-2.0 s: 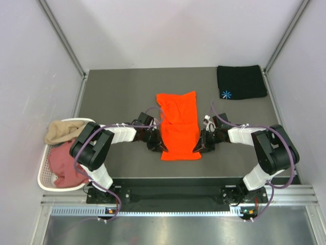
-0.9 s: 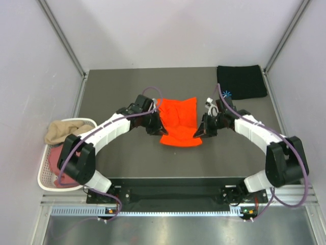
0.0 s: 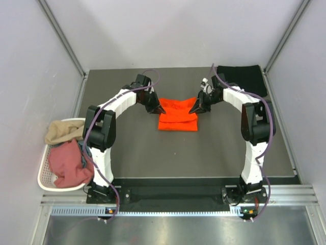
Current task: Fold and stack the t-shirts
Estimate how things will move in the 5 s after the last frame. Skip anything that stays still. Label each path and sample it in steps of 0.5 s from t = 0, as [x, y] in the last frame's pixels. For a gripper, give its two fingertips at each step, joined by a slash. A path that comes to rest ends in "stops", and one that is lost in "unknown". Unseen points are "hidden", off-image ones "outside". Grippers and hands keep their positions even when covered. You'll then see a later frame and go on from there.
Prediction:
robot's left gripper: [165, 113]/[165, 113] [165, 109]/[165, 109] [154, 104]/[164, 99] [145, 125]/[154, 121] [143, 128]/[151, 124] [144, 130]/[153, 126] [160, 117]/[167, 113] [169, 106]/[171, 104] [164, 97]/[168, 94] [168, 100]/[172, 97] [165, 119]/[166, 118]
robot's right gripper: [190, 113]/[190, 113] [189, 110]/[189, 110] [192, 103]/[201, 107] [177, 122]/[186, 122] [174, 112]/[183, 111] [173, 98]/[183, 99] [181, 98]/[189, 98] [183, 99]/[184, 99] [189, 96]/[190, 97] [184, 96]/[188, 98] [186, 121]/[186, 121]

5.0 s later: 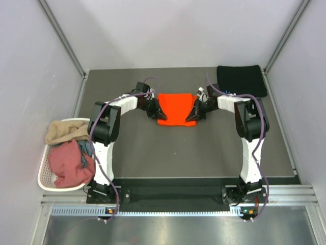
orange t-shirt: [177, 110] [177, 110] [176, 110] [176, 110] [176, 110] [177, 111] [177, 110] [177, 110] [182, 108] [209, 93] [229, 85]
robot's left gripper: [165, 119]/[166, 118] [166, 117]/[167, 116] [158, 129]/[160, 128] [152, 99]/[162, 95] [154, 103]/[163, 100] [164, 101]/[166, 100] [167, 99]/[167, 99] [167, 99]/[167, 99] [155, 106]/[162, 101] [151, 115]/[160, 109] [153, 122]/[163, 116]
robot's right gripper: [186, 120]/[186, 120] [173, 112]/[173, 112] [188, 123]/[188, 123] [188, 99]/[195, 102] [191, 104]/[200, 107] [191, 102]/[201, 105] [185, 100]/[194, 104] [187, 103]/[187, 104] [194, 100]/[194, 101] [215, 80]/[216, 80] [234, 69]/[234, 69]

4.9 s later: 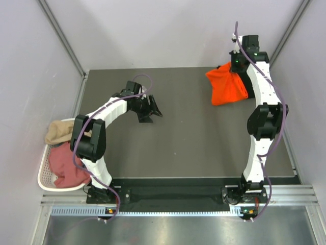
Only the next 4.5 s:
orange t-shirt: [228, 85] [235, 80] [236, 80] [238, 82] stops
robot's left gripper: [153, 121]/[162, 116] [155, 125]/[164, 120] [155, 126]/[164, 121] [155, 128]/[165, 124] [156, 128]/[166, 124] [158, 127]/[167, 122] [159, 126]/[168, 121] [158, 125]/[167, 120] [159, 125]/[169, 121] [152, 137]/[163, 134]
robot's right gripper: [232, 71]/[232, 71] [240, 67]/[240, 67] [241, 66]/[241, 66] [247, 71]/[247, 71] [248, 76]/[256, 77] [256, 70]/[264, 73] [253, 74]/[253, 75] [256, 75]/[257, 76] [251, 74]/[252, 75] [206, 100]/[208, 101]

